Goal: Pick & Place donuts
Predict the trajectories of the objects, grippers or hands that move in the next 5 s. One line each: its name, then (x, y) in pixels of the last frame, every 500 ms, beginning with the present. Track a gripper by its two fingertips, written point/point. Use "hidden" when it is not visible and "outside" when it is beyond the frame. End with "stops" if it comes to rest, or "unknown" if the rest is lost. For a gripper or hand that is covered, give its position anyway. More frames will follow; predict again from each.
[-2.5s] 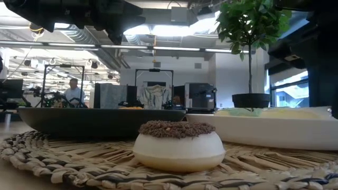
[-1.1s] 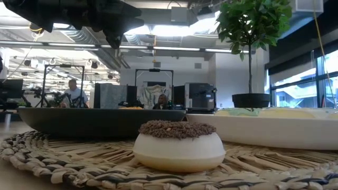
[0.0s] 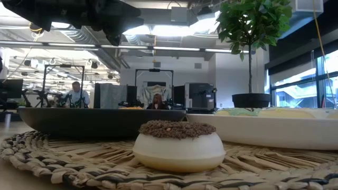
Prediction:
chocolate-drizzled yellow donut: hidden hidden hidden (315, 36) (301, 61) (299, 89) (299, 91) (298, 93) (297, 98) stops
robot's left gripper: (144, 21)/(141, 14) (144, 21)/(141, 14) (144, 21)/(141, 14) (144, 21)/(141, 14) (143, 23)/(140, 16) (143, 25)/(140, 18) (142, 25)/(139, 18) (142, 25)/(139, 18) (142, 25)/(139, 18) (142, 25)/(140, 17) (126, 18)/(121, 5)
robot's right gripper: outside outside outside (336, 16)/(334, 16) (312, 44)/(311, 45) (303, 77)/(302, 78) (304, 78)/(300, 80) (309, 79)/(300, 84) (328, 76)/(308, 87) (330, 34)/(306, 50) (303, 40)/(287, 50)

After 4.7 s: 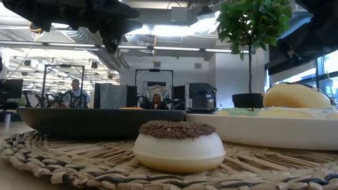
pink frosted donut: hidden hidden hidden hidden hidden hidden hidden (26, 2) (202, 16) (227, 65) (233, 89)
robot's left gripper: (142, 25)/(140, 16) (96, 35)/(94, 24) outside outside outside outside outside outside (184, 5)/(184, 5) (224, 68)/(224, 68) (216, 80)/(216, 80)
robot's right gripper: (321, 34)/(300, 47) (304, 48)/(289, 57) (306, 54)/(291, 62) (306, 54)/(291, 62) (306, 55)/(291, 63) (307, 56)/(292, 64) (307, 56)/(292, 64) (307, 56)/(292, 64) (307, 56)/(292, 64) (307, 57)/(292, 65) (303, 58)/(289, 65)

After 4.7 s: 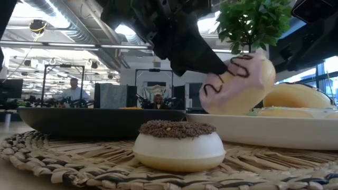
pink frosted donut: (238, 84) (230, 92) (229, 95) (230, 97) (231, 99) (232, 102) stops
white donut with chocolate crumbs: (178, 146) (178, 146) (178, 146) (178, 146) (178, 146) (178, 146) (178, 146) (178, 146) (179, 147) (179, 152) (181, 154)
robot's left gripper: (223, 72)/(223, 72) (215, 82)/(215, 81) (215, 82)/(216, 81) (215, 83)/(216, 81) (215, 84)/(216, 79) (212, 86)/(214, 81) (194, 65)/(190, 54) (192, 71)/(186, 57) (194, 119)/(189, 119) (189, 139)/(181, 144) (194, 137)/(187, 137)

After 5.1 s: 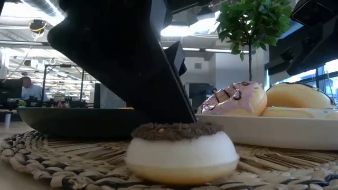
white donut with chocolate crumbs: (181, 154) (170, 81) (142, 87) (115, 92) (115, 93) (114, 93) (113, 93) (112, 93) (110, 98) (109, 101) (109, 101)
robot's left gripper: (193, 138)/(187, 137) (178, 83)/(178, 83) (121, 64)/(121, 64) (119, 89)/(119, 89) (119, 89)/(119, 89) (119, 89)/(119, 89) (117, 90)/(117, 90) (118, 89)/(117, 89) (117, 90)/(117, 89) (119, 68)/(119, 65) (127, 16)/(130, 12)
robot's right gripper: (305, 63)/(291, 69) (305, 64)/(291, 70) (306, 65)/(292, 71) (306, 65)/(292, 71) (306, 65)/(292, 71) (306, 65)/(292, 71) (306, 65)/(292, 71) (306, 65)/(292, 71) (306, 65)/(292, 71) (306, 65)/(292, 71) (308, 49)/(293, 59)

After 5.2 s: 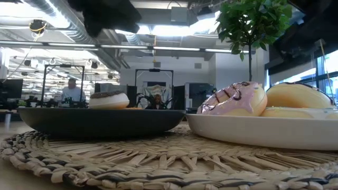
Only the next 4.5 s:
robot's left gripper: (138, 29)/(139, 22) (114, 25)/(112, 17) (94, 32)/(90, 24) (88, 34)/(83, 27) (84, 38)/(81, 32) (84, 45)/(80, 40) stops
robot's right gripper: (304, 32)/(287, 44) (275, 35)/(265, 43) (278, 41)/(270, 48) (279, 40)/(271, 47) (273, 44)/(267, 50) stops

